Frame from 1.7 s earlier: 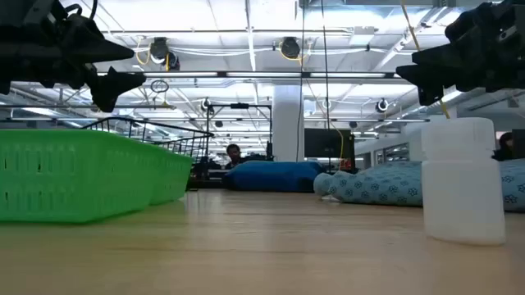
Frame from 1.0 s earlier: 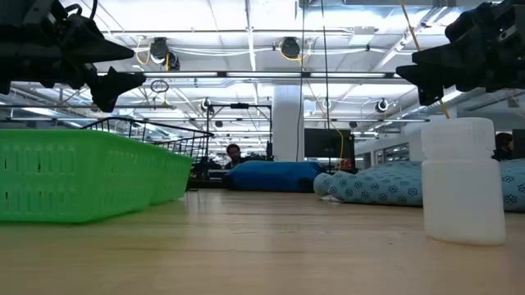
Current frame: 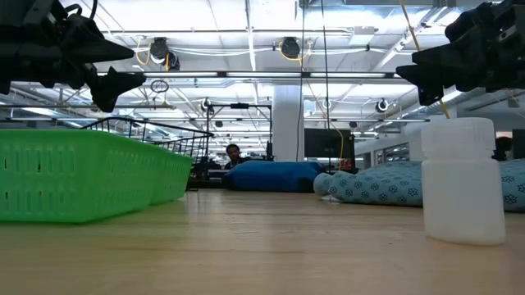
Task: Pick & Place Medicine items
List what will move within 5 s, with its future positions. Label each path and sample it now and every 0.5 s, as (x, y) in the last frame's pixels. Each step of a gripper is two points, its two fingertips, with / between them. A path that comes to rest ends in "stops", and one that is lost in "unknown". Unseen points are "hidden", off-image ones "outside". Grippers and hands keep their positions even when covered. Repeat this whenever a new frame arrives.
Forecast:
robot's right gripper: (413, 69)/(401, 79) (413, 69)/(401, 79) (413, 69)/(401, 79) (413, 68)/(401, 79) (413, 68)/(401, 79) (413, 69)/(401, 79) (413, 68)/(401, 79) (413, 68)/(401, 79) (413, 69)/(401, 79) (412, 47)/(401, 64) (394, 59)/(391, 75)

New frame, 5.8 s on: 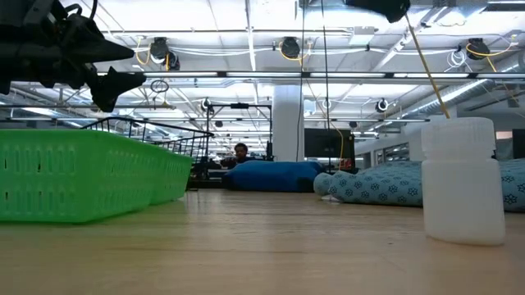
light blue patterned cloth: (427, 184) (422, 185) (418, 186) (415, 186) (412, 186) (381, 113) (387, 62) (389, 28) (393, 17) (378, 47) (358, 56)
robot's left gripper: (148, 79)/(135, 56) (148, 79)/(135, 56) (148, 79)/(135, 56) (148, 79)/(135, 56) (148, 79)/(135, 56) (148, 79)/(135, 56) (149, 75)/(135, 53) (146, 26)/outside (150, 38)/(139, 8) (192, 32)/outside (262, 19)/outside
robot's right gripper: outside/(350, 10) (434, 130)/(422, 126) (458, 209)/(448, 203) (474, 229)/(471, 223) (452, 218)/(451, 218) (372, 96)/(371, 98) (366, 42)/(365, 45) outside outside (352, 60)/(351, 62) (336, 69)/(336, 68)

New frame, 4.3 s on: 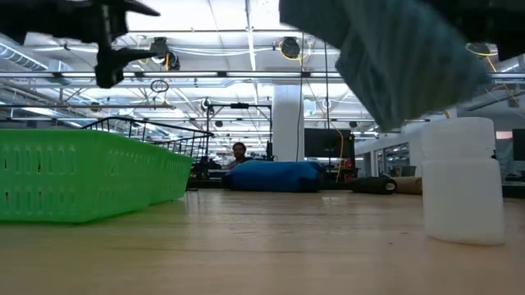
light blue patterned cloth: (386, 43) (366, 52) (346, 62) (326, 72) (326, 71) (279, 65) (203, 62) (185, 78) (166, 93) (148, 110) (136, 119)
robot's left gripper: (164, 53)/(163, 17) (239, 18)/outside (263, 36)/outside (289, 54)/(310, 10) (296, 45)/(303, 30) (258, 19)/(258, 18) (169, 12)/(170, 12) (127, 37)/(128, 37) (169, 67)/(169, 67) (147, 90)/(147, 90) (127, 103)/(127, 103)
robot's right gripper: (362, 11)/(359, 15) (342, 79)/(341, 78) (335, 65)/(334, 64) (333, 64)/(333, 63) (334, 66)/(334, 65) (338, 37)/(340, 46) (350, 2)/(348, 20) (341, 20)/(343, 34) stops

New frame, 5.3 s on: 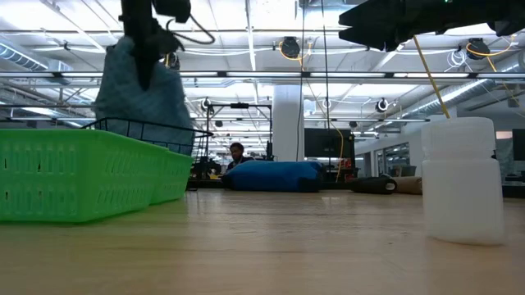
light blue patterned cloth: (143, 107) (151, 111) (148, 123) (142, 136) (137, 146) (137, 146) (142, 147) (148, 149) stops
black wire basket: (148, 156) (148, 156) (148, 156) (148, 156) (148, 156) (148, 156) (154, 155) (162, 154) stops
robot's left gripper: (143, 90)/(143, 90) (158, 87)/(158, 87) (151, 119)/(151, 120) (128, 116)/(132, 123) (124, 102)/(132, 118) (134, 144)/(149, 152) (140, 174)/(157, 173) (157, 133)/(172, 127) (148, 49)/(154, 27) (190, 84)/(194, 50) (183, 141)/(199, 127)

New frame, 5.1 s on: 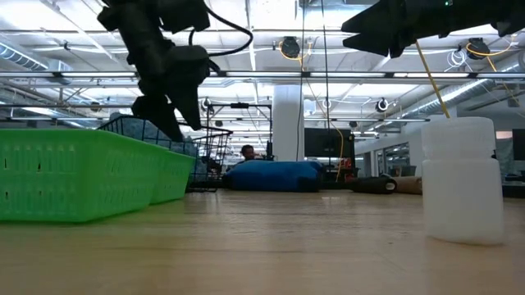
light blue patterned cloth: (149, 151) (141, 152) (136, 152) stops
black wire basket: (164, 155) (152, 155) (145, 155) stops
robot's left gripper: (183, 144)/(200, 132) (184, 144)/(203, 136) (193, 139)/(212, 133) (222, 67)/(233, 48) outside (161, 10)/outside (168, 21)/outside (171, 25)/(170, 2) (171, 26)/(171, 1) (186, 25)/outside (236, 21)/outside
robot's right gripper: (344, 29)/(347, 43) (344, 29)/(347, 43) (344, 29)/(347, 43) (347, 29)/(351, 42) (392, 105)/(410, 105) (430, 162)/(453, 154) (437, 181)/(460, 169) (432, 184)/(445, 178) (424, 166)/(429, 164) (363, 106)/(366, 107) (329, 37)/(329, 41)

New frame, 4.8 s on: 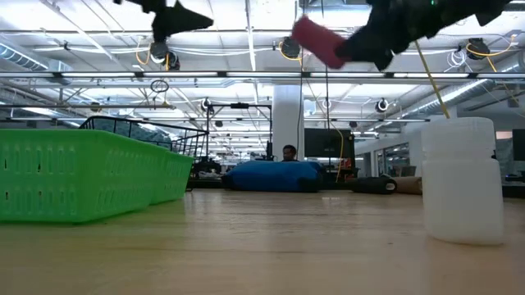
pink bandage roll: (322, 43) (308, 29) (302, 20) (302, 18) (301, 12) (243, 2) (175, 67) (139, 111) (134, 129) (137, 135) hidden
robot's left gripper: (216, 22)/outside (261, 21)/outside (285, 20)/outside (290, 21)/outside (296, 3)/outside outside (156, 62)/(156, 57) (133, 100)/(134, 95) (133, 119)/(135, 115) (136, 133)/(145, 115) (139, 117)/(147, 94)
robot's right gripper: (337, 54)/(337, 57) (325, 37)/(323, 42) (323, 34)/(321, 40) (323, 33)/(321, 39) (325, 29)/(322, 36) outside/(340, 16) (362, 4)/(350, 22) stops

